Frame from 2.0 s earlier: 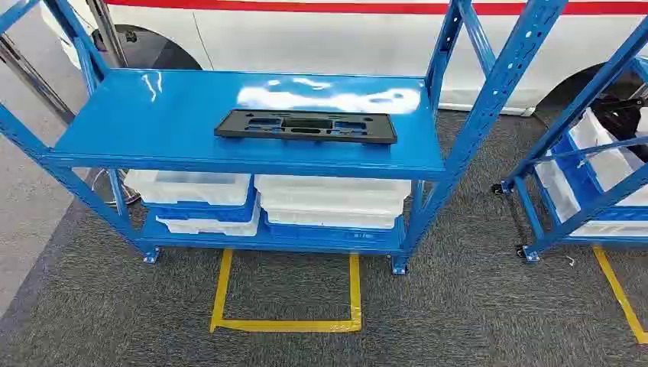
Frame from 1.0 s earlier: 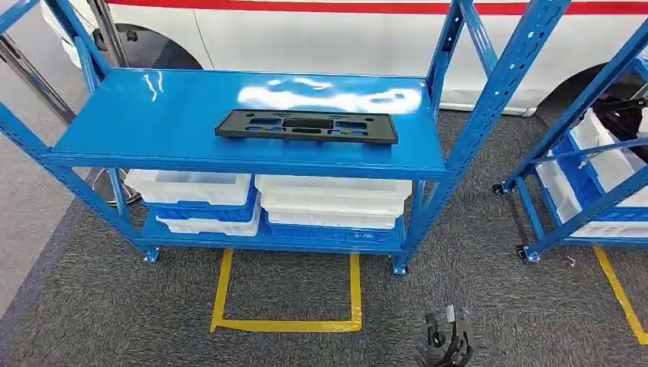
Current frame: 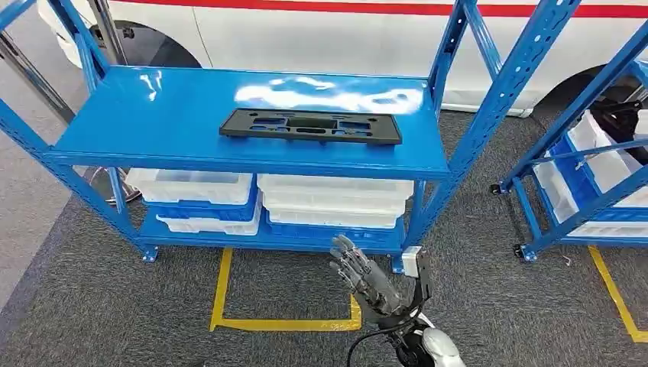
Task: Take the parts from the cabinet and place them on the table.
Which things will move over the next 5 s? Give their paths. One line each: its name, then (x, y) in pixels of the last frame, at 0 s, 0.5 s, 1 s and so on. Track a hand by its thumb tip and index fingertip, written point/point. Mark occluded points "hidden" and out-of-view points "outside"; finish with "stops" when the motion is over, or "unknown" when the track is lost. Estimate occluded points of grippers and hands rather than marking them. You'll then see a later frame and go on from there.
black license plate holder: (311, 126) (291, 128) (303, 129) (294, 129) (310, 128) (322, 129) (334, 131) (344, 133) (350, 137) (342, 143) (347, 151)
right robot hand: (373, 266)/(338, 236) (371, 262)/(322, 234) (374, 268)/(306, 242) stops

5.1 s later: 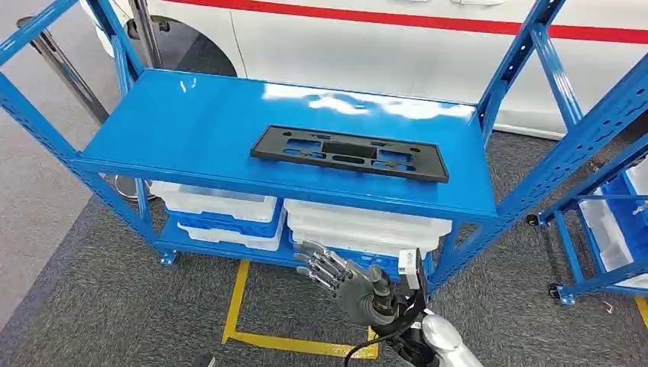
black license plate holder: (350, 153) (337, 167) (349, 183) (338, 200) (337, 206) (340, 210) (343, 214) (333, 218) (323, 220) (321, 224) (311, 226)
right robot hand: (376, 269)/(302, 242) (376, 270)/(302, 244) (375, 271)/(300, 245) (376, 290)/(300, 245) (363, 290)/(305, 236) (347, 284)/(312, 224) (330, 279)/(319, 213) (333, 280)/(319, 215) (337, 276)/(321, 212) (339, 272)/(322, 210) (337, 269)/(321, 209)

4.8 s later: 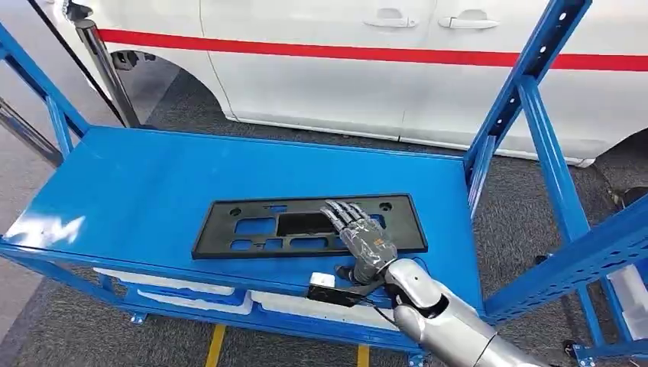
black license plate holder: (310, 226) (312, 225) (314, 226) (313, 233) (319, 226) (326, 215) (329, 208) (324, 205) (309, 209) (297, 215) (289, 219)
right robot hand: (338, 271)/(322, 209) (335, 266)/(319, 209) (347, 257)/(329, 221) (347, 257)/(331, 226) (351, 253)/(338, 225) (357, 248)/(346, 221) (360, 243)/(349, 213) (358, 239)/(346, 208) (350, 240)/(336, 209) (344, 242)/(327, 212) (339, 248)/(324, 217)

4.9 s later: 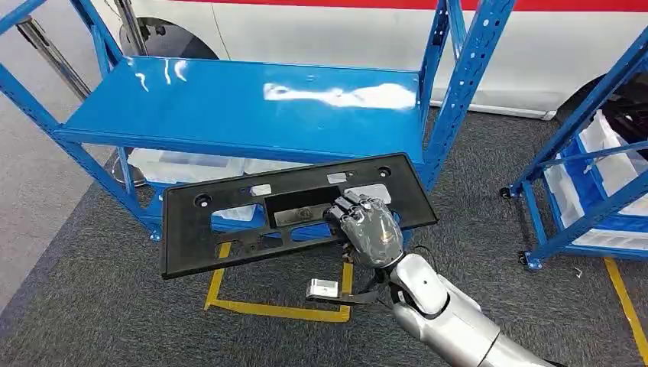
black license plate holder: (297, 215) (259, 236) (254, 234) (259, 227) (255, 237) (252, 244) (248, 242) (246, 239) (252, 240) (255, 241) (253, 236)
right robot hand: (344, 242)/(327, 211) (320, 270)/(313, 241) (309, 276)/(308, 248) (305, 275)/(306, 247) (304, 287)/(305, 258) (303, 296)/(303, 264) (300, 299)/(302, 267) (297, 300)/(301, 267) (302, 305)/(305, 270) (302, 305)/(307, 273) (299, 299)/(305, 265)

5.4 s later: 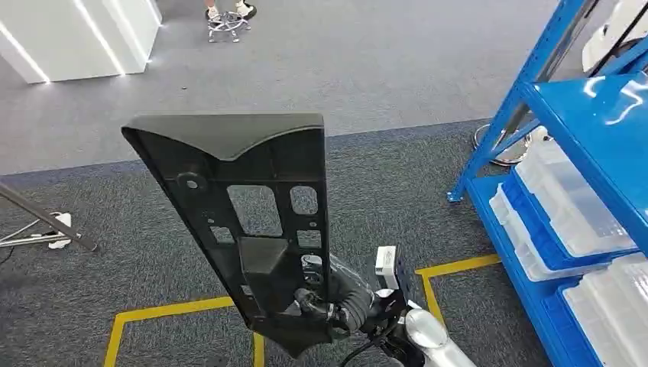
right robot hand: (298, 294)/(304, 260) (294, 289)/(300, 253) (293, 288)/(298, 251) (293, 287)/(298, 251) (293, 286)/(298, 251) stops

